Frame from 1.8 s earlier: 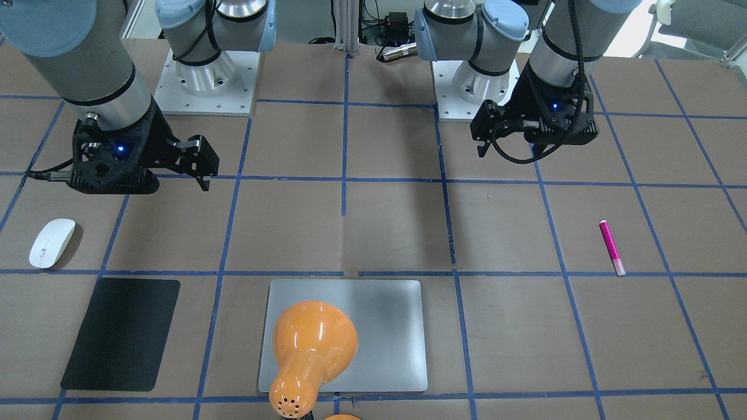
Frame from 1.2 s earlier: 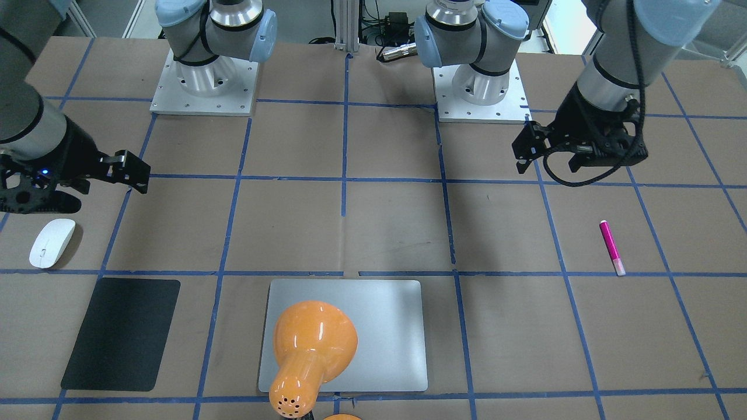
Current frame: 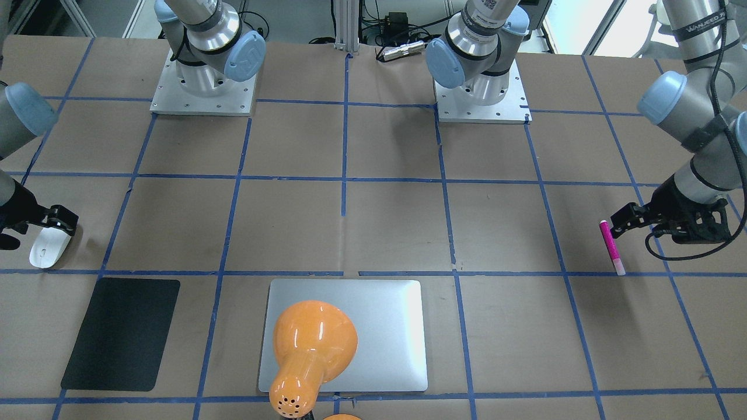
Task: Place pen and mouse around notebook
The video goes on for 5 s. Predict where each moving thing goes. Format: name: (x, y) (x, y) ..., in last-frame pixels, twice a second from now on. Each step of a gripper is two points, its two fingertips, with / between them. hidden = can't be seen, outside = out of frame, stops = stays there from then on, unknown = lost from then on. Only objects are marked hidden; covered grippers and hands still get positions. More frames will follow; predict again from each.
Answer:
white computer mouse: (53, 243) (53, 243) (47, 243) (40, 244) (18, 255) (72, 308) (101, 330) (111, 332) (120, 333) stops
pink pen: (612, 247) (612, 247) (612, 247) (612, 247) (612, 247) (612, 247) (612, 250) (611, 256) (611, 261) (554, 262) (481, 257)
robot's left gripper: (650, 235)/(612, 235) (645, 245)/(608, 245) (638, 250)/(604, 250) (629, 252)/(606, 255) (626, 254)/(607, 256) (621, 254)/(606, 256) (619, 253)/(613, 254) (635, 256)/(628, 258) (619, 266)/(612, 268) (575, 275)/(569, 279) (498, 271)/(493, 276)
robot's right gripper: (73, 232)/(28, 230) (76, 234)/(33, 233) (72, 238)/(32, 238) (62, 239)/(32, 239) (45, 246)/(11, 248) (97, 312)/(63, 312) (134, 326)/(104, 326) (139, 326)/(108, 325) (138, 327)/(92, 326) (155, 283)/(98, 286) (168, 175)/(105, 176)

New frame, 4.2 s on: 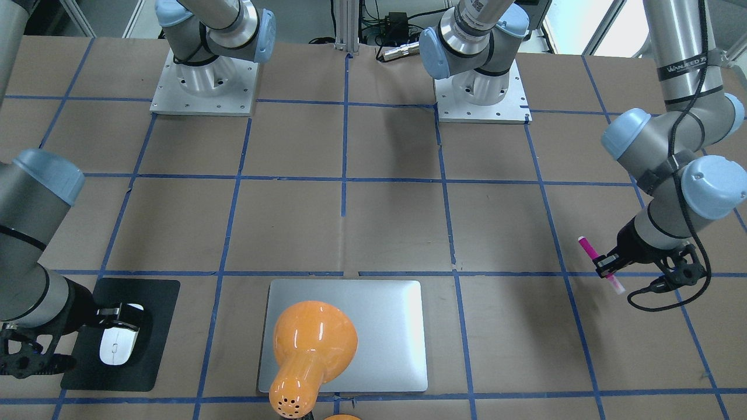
pink pen: (601, 265) (528, 260) (455, 255) (401, 247) (361, 236) (348, 240) (343, 243) stops
robot's left gripper: (606, 271)/(600, 273) (552, 276)/(547, 281) (467, 264)/(463, 270) (396, 244)/(393, 250) (370, 236)/(368, 242) (357, 239)/(356, 246) (352, 240)/(351, 246) (353, 233)/(350, 250) (376, 227)/(357, 258) (429, 236)/(395, 257) (491, 229)/(447, 239)
robot's right gripper: (138, 324)/(88, 324) (164, 238)/(104, 240) (181, 167)/(118, 169) (210, 170)/(148, 173) (202, 175)/(140, 178) stops

